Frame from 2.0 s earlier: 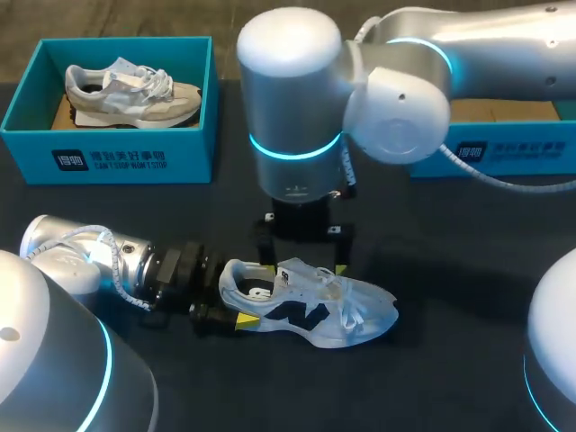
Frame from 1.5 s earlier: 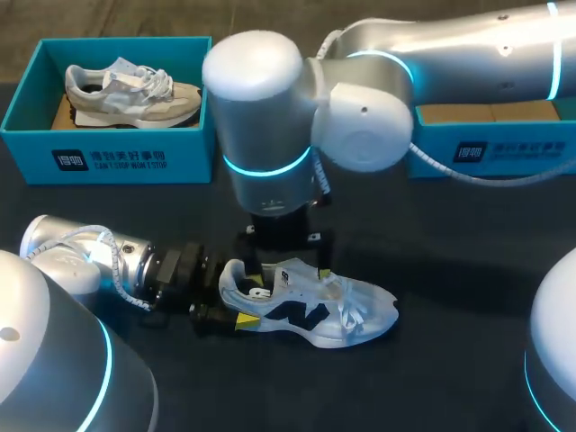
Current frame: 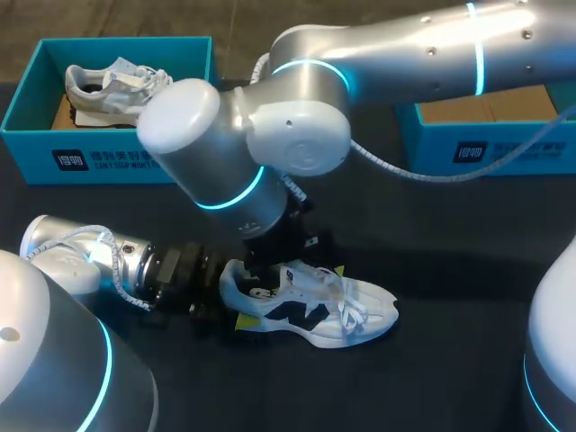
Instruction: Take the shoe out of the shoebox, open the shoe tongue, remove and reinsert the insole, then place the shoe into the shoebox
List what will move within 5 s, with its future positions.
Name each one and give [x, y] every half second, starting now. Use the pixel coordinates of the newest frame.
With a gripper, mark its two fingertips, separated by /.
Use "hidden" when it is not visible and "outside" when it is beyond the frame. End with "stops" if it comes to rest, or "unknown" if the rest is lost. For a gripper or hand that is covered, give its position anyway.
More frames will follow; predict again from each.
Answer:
robot's right gripper: [290, 291]/[337, 275] [297, 287]/[341, 276] [306, 288]/[326, 284] [325, 287]/[326, 287] [360, 293]/[362, 293] [373, 298]/[383, 300] [360, 289]/[400, 302] [359, 282]/[395, 283] [343, 259]/[344, 258] [324, 263]/[324, 263] [305, 265]/[305, 265]

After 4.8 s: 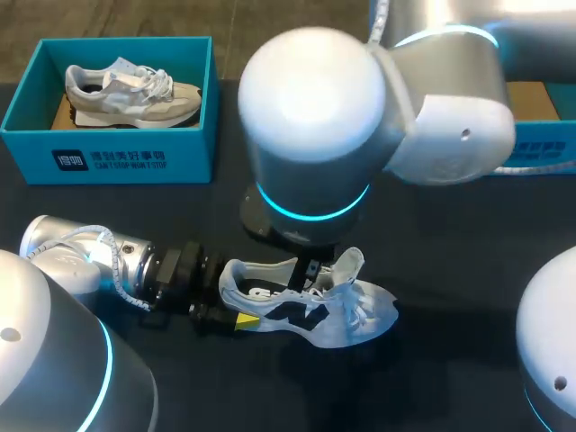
robot's right gripper: [316, 263]/[316, 263] [290, 267]/[290, 267] [285, 268]/[285, 268] [273, 278]/[273, 278] [277, 287]/[277, 287] [291, 286]/[291, 286] [271, 276]/[271, 276] [278, 288]/[278, 288] [294, 289]/[294, 289] [299, 303]/[303, 286] [298, 309]/[302, 292]

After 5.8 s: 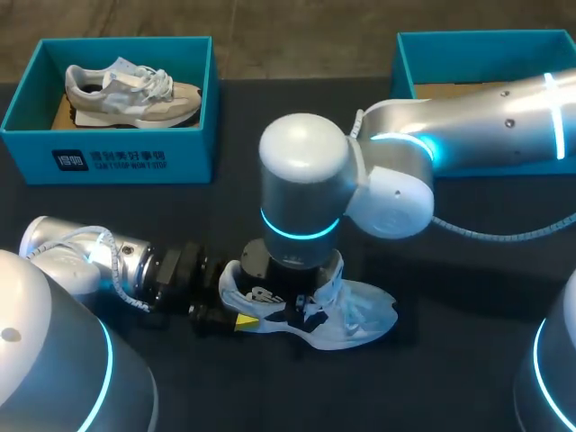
black insole: [307, 306] [307, 305] [309, 302] [309, 298] [305, 295] [303, 294] stops
robot's right gripper: [295, 314]/[296, 312] [293, 309]/[294, 306] [301, 303]/[301, 301] [300, 293]/[300, 291] [289, 290]/[290, 278] [290, 294]/[293, 274] [290, 280]/[292, 260] [280, 272]/[278, 250] [277, 282]/[273, 238] [281, 263]/[273, 233] [276, 261]/[272, 249]

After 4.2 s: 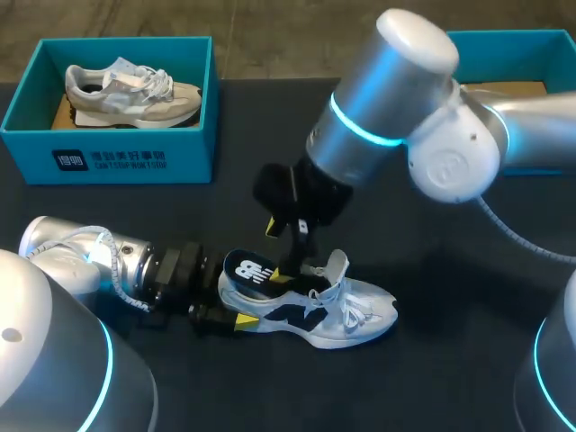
black insole: [300, 293] [300, 293] [300, 293] [300, 293] [300, 293] [300, 293] [295, 289] [293, 287] [292, 285] [292, 285] [288, 278]
robot's right gripper: [276, 280]/[272, 239] [278, 259]/[273, 240] [275, 263]/[272, 252] [270, 264]/[266, 256] [266, 272]/[263, 266] [266, 275]/[265, 273] [261, 268]/[261, 268] [260, 264]/[258, 262] [265, 272]/[261, 269] [263, 278]/[260, 277] [257, 272]/[257, 271]

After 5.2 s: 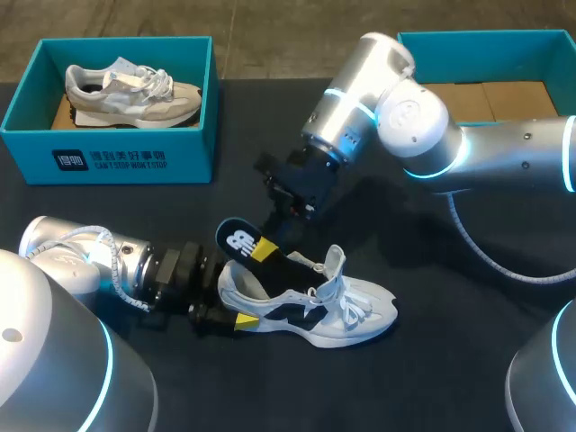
black insole: [286, 273] [284, 255] [284, 236] [293, 210] [302, 183] [306, 169] [310, 157] [314, 146] [334, 135] [355, 124] [369, 140]
robot's right gripper: [255, 259]/[254, 258] [259, 228]/[258, 227] [260, 222]/[259, 221] [257, 179]/[256, 178] [280, 155]/[279, 155] [285, 153]/[284, 152] [278, 113]/[278, 112] [298, 112]/[297, 112] [324, 108]/[323, 107] [351, 84]/[350, 84] [366, 103]/[366, 103]

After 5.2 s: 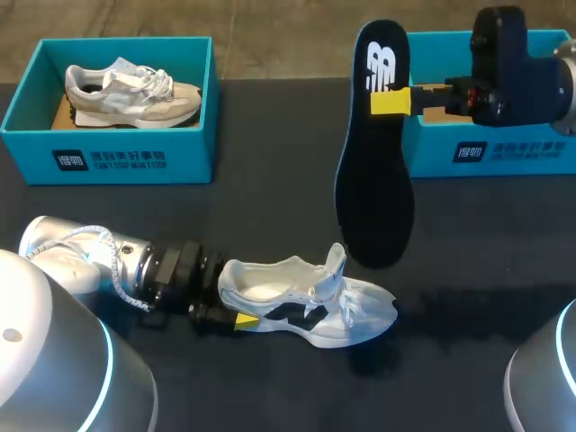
robot's left gripper: [266, 282]/[258, 319] [268, 281]/[258, 320] [255, 275]/[247, 315] [246, 273]/[231, 312] [229, 266]/[213, 305] [218, 263]/[199, 302] [221, 263]/[202, 302] [233, 258]/[216, 298] [236, 255]/[219, 295] [254, 235]/[237, 276] [278, 235]/[259, 276]

